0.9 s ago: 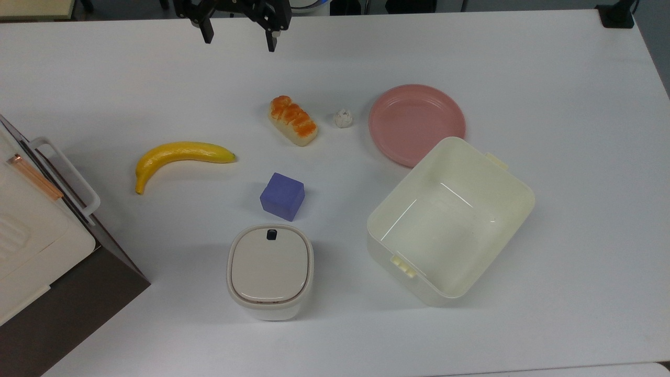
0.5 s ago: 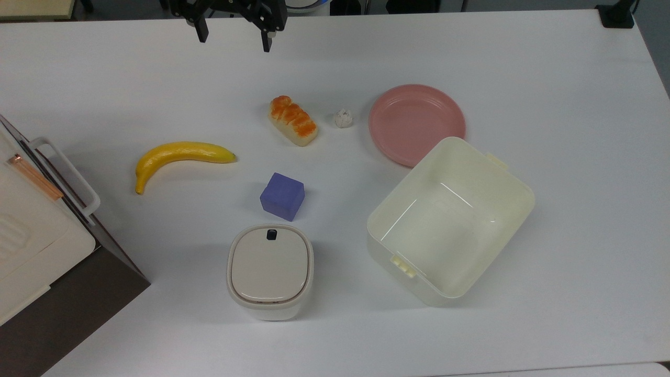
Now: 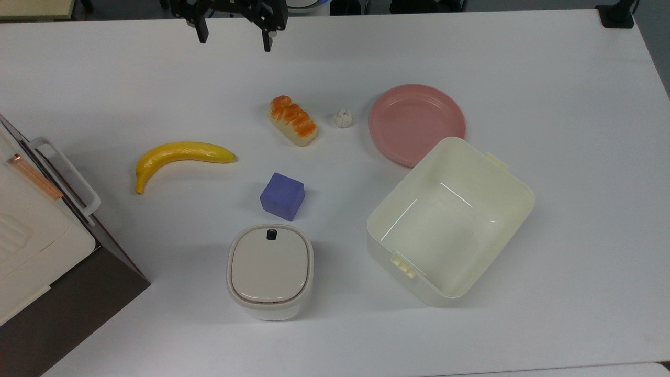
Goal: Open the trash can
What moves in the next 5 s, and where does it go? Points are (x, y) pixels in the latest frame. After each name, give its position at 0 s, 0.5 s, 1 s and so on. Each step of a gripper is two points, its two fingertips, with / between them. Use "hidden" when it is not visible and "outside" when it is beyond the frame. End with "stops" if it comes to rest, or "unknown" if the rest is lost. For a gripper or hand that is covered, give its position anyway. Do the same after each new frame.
gripper: (208, 41)/(266, 49) (208, 42)/(266, 49) (205, 46)/(264, 54) (212, 48)/(271, 55) (214, 49)/(273, 56) (214, 49)/(273, 56) (227, 77)/(258, 82) (239, 172)/(239, 173) (251, 214)/(252, 214) (255, 229)/(256, 229) (263, 237)/(263, 237)

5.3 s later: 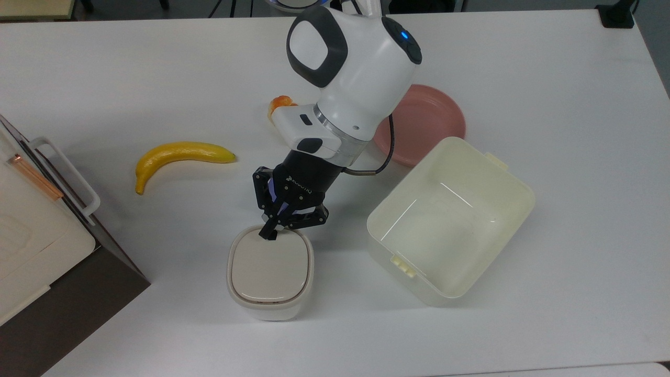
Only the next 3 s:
gripper: (263, 237)/(263, 237) (264, 238)/(264, 239) (254, 223)/(254, 224) (239, 140)/(239, 141) (225, 63)/(238, 64) (204, 36)/(262, 41) (209, 28)/(269, 32)

